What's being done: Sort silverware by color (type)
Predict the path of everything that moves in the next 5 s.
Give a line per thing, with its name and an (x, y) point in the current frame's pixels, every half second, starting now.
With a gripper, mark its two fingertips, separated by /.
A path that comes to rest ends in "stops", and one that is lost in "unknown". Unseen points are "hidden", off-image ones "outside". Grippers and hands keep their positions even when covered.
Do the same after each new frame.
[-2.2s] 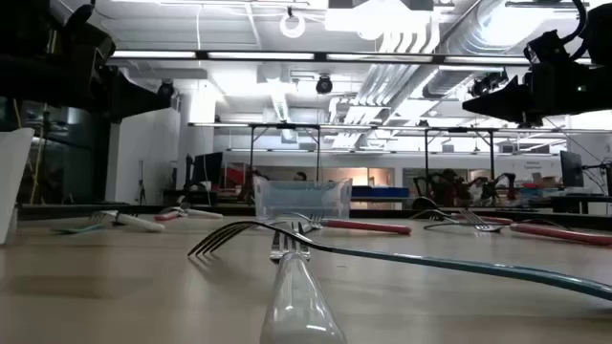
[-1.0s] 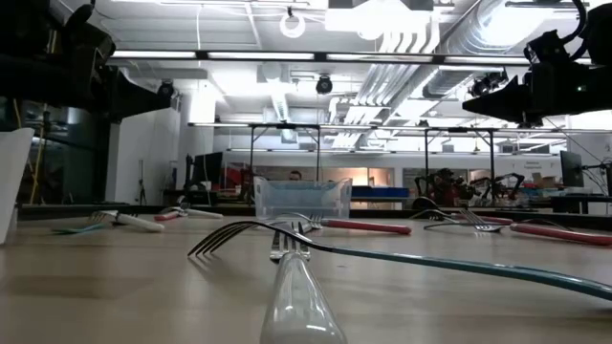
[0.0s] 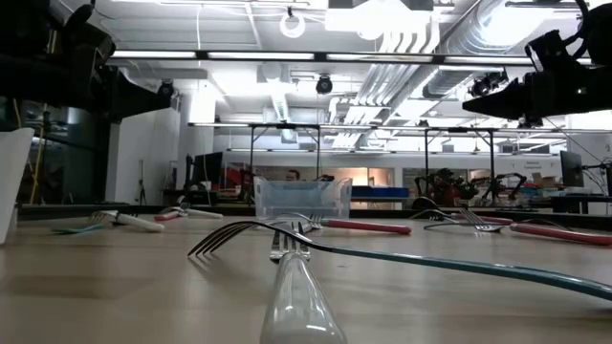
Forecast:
robot's left gripper: (170, 104)/(170, 104) (170, 104)/(170, 104) (170, 104)/(170, 104) (170, 104)/(170, 104) (170, 104)/(170, 104) (170, 104)/(170, 104) (170, 104)/(170, 104) (170, 104)/(170, 104) (171, 102)/(171, 102) (172, 85)/(172, 85) (170, 106)/(170, 106)
robot's right gripper: (463, 108)/(463, 108) (463, 101)/(463, 101) (465, 80)/(465, 80) (461, 90)/(461, 90) (448, 148)/(449, 148) (474, 186)/(477, 188) (492, 234)/(494, 233) (493, 236)/(493, 236) (467, 193)/(467, 193) (508, 101)/(509, 102) outside

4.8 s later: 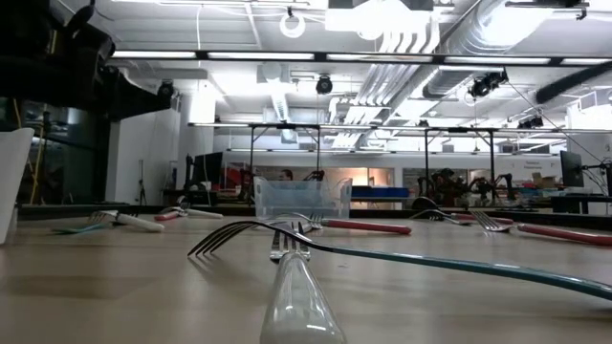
plain silver fork: hidden hidden (302, 130) (305, 157) (306, 181) (304, 203) (304, 210) stops
robot's left gripper: (171, 105)/(171, 105) (168, 102)/(168, 102) (168, 106)/(168, 106) (171, 104)/(171, 104) (171, 105)/(171, 105) (171, 105)/(171, 105) (172, 99)/(172, 99) (173, 93)/(173, 93) stops
robot's right gripper: outside (424, 52)/(425, 55) (308, 129)/(308, 129) (298, 160)/(299, 160) (305, 183)/(305, 183) (303, 194)/(305, 195) (293, 173)/(293, 173) (226, 137)/(226, 137) (191, 148)/(191, 148) (181, 179)/(181, 179) (187, 178)/(187, 178)

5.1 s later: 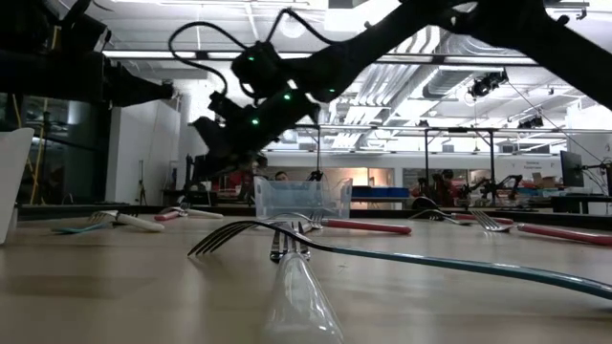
white-handled fork: (127, 221) (127, 221) (127, 221) (127, 221) (133, 218) (160, 204) (187, 189) (218, 169) (255, 142) (292, 114) (295, 108)
robot's left gripper: (173, 93)/(173, 93) (173, 92)/(173, 92) (183, 103)/(183, 103) (183, 138)/(183, 138) (151, 193)/(142, 193) (139, 225)/(123, 227) (160, 214)/(156, 214) (259, 148)/(259, 146) (277, 127)/(279, 128) (297, 112)/(300, 113) (298, 109)/(301, 110)
robot's right gripper: (197, 178)/(197, 178) (266, 158)/(266, 158) (344, 138)/(344, 138) (357, 123)/(357, 123) (356, 122)/(356, 122) (355, 119)/(355, 119) (358, 127)/(358, 127) (362, 113)/(361, 114) (327, 70)/(334, 84) (295, 54)/(307, 69) (325, 49)/(334, 59)

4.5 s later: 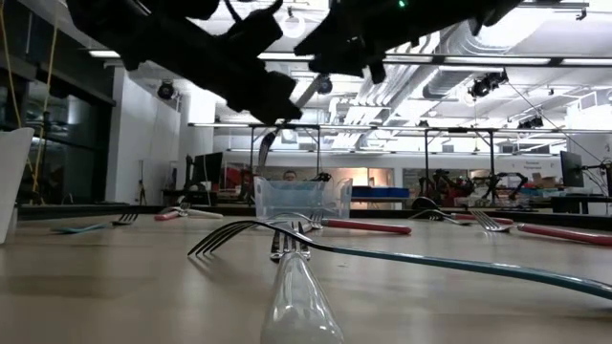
white-handled fork: (292, 114) (295, 108) (298, 102) (300, 97) (302, 94) (304, 93) (331, 81) (375, 63) (419, 44) hidden hidden
robot's left gripper: (297, 112)/(300, 113) (298, 109)/(301, 110) (300, 105)/(303, 106) (305, 96)/(308, 97) (308, 91)/(311, 92) (308, 92)/(311, 93) (310, 91)/(313, 92) (307, 92)/(315, 93) (278, 76)/(288, 77) (276, 85)/(286, 86) (276, 87)/(285, 88)
robot's right gripper: (295, 54)/(307, 69) (325, 49)/(334, 59) (330, 55)/(340, 68) (323, 46)/(328, 59) (324, 53)/(325, 56) (323, 47)/(330, 60) (319, 49)/(321, 53) (326, 48)/(327, 50) outside outside outside

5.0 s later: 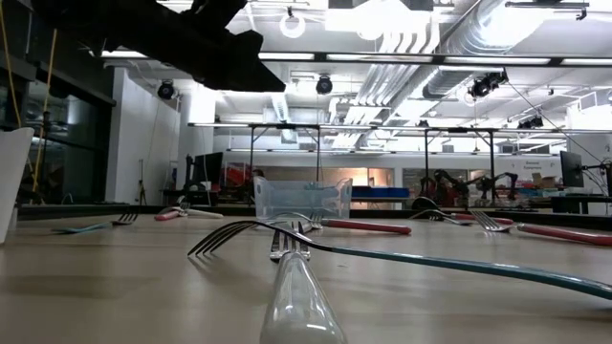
red-handled fork: (345, 225) (345, 225) (345, 225) (345, 225) (345, 225) (345, 225) (345, 225) (345, 225) (343, 224) (341, 224) (361, 169)
robot's left gripper: (276, 87)/(285, 88) (275, 89)/(285, 90) (275, 89)/(285, 90) (275, 89)/(285, 90) (275, 91)/(284, 92) (280, 98)/(287, 98) (276, 114)/(276, 114) (255, 108)/(255, 108) (246, 111)/(246, 111) (247, 111)/(247, 111) (252, 92)/(252, 92)
robot's right gripper: outside outside outside outside outside (558, 61)/(558, 61) (409, 96)/(408, 96) (340, 157)/(340, 162) (323, 222)/(327, 222) (328, 230)/(329, 230) (339, 168)/(340, 168)

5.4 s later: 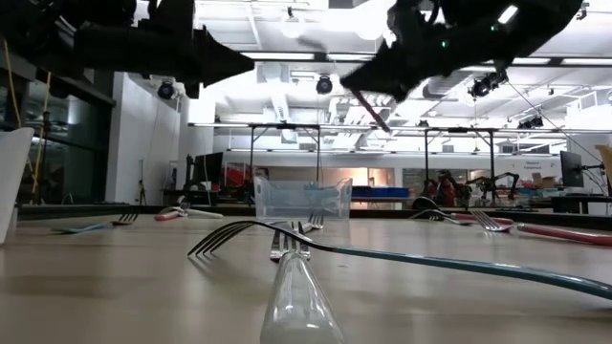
red-handled fork: (349, 84) (340, 37) (340, 33) (337, 32) (337, 32) (337, 32) hidden hidden hidden hidden hidden
robot's left gripper: (255, 63)/(255, 62) (300, 25)/(302, 14) outside (339, 9)/outside (343, 5)/outside outside (314, 8)/(314, 7) (174, 20)/(174, 17) outside outside outside
robot's right gripper: (340, 80)/(340, 82) (330, 27)/(330, 30) (331, 18)/(330, 21) (331, 17)/(330, 20) (331, 18)/(330, 21) (331, 20)/(330, 23) (329, 41)/(329, 53) (335, 85)/(335, 87) (338, 94)/(338, 94) stops

